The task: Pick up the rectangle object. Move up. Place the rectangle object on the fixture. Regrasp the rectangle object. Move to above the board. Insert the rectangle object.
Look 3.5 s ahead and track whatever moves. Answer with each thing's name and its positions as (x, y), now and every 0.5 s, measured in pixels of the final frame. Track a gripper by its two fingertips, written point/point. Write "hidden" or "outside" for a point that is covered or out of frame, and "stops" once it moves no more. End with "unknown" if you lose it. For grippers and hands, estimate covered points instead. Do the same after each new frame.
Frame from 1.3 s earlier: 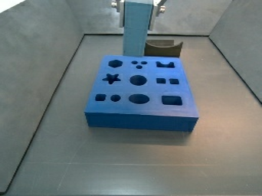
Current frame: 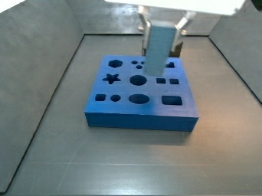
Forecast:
light blue rectangular block: (158, 48) (169, 63) (169, 70) (171, 78) (173, 80) (175, 84) (177, 87) (179, 91)
gripper: (169, 50)/(150, 48) (181, 66)/(162, 64) (180, 72)/(161, 71) (181, 78)/(162, 78) (182, 82)/(163, 81) (189, 79)/(170, 79) (193, 81)/(175, 81) (188, 93)/(170, 93)

